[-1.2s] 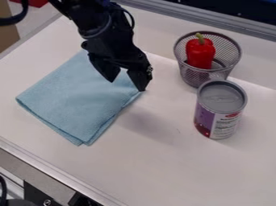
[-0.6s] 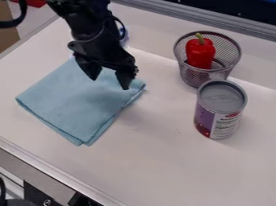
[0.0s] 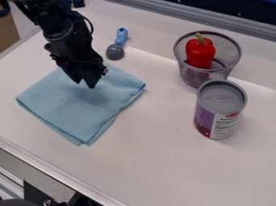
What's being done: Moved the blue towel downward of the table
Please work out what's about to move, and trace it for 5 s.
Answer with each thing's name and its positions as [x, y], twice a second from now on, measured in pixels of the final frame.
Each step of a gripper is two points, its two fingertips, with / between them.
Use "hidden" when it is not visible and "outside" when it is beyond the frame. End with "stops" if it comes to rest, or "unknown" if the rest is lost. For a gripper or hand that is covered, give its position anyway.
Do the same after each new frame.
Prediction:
light blue folded towel: [81, 96] [81, 98] [82, 106] [84, 117] [88, 128] [91, 129] [94, 125] [97, 121] [99, 126] [101, 129] [101, 129]
black robot gripper: [78, 83]/[92, 88] [79, 97]/[83, 97] [80, 106]/[84, 106] [81, 117]/[87, 117] [87, 130]/[93, 128] [90, 133]/[96, 130] [93, 128]/[98, 125] [95, 124]/[102, 120] [96, 132]/[109, 121] [97, 135]/[117, 118] [94, 119]/[125, 97]

